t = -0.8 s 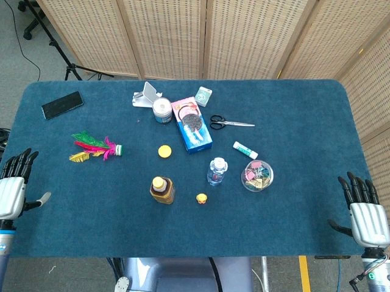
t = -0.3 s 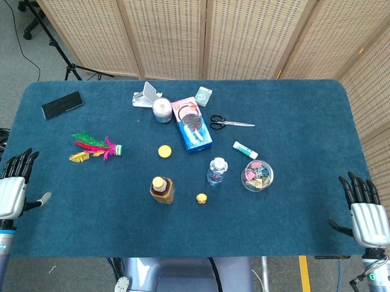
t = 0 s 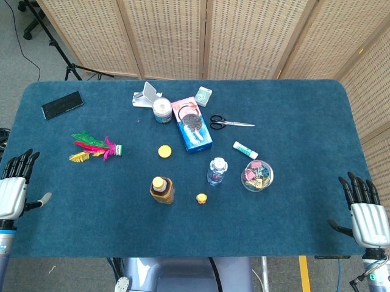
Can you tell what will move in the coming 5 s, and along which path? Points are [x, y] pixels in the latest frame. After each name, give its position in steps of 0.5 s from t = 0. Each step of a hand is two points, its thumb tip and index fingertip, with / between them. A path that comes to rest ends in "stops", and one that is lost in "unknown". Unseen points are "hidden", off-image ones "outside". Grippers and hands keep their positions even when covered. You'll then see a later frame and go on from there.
colorful feather shuttlecock: [97, 147] [97, 147] [97, 147] [97, 147] [97, 147] [97, 147] [97, 147] [96, 148] [101, 143] [100, 137] [97, 134]
left robot hand: [51, 193]/[39, 153] [52, 172]/[44, 139] [53, 149]/[50, 125] [64, 143]/[63, 126] [74, 141]/[73, 126] [79, 140]/[79, 128] [77, 141]/[78, 133] [74, 141]/[75, 136] [77, 134]/[78, 130] [83, 126]/[85, 123] [87, 125]/[89, 121]

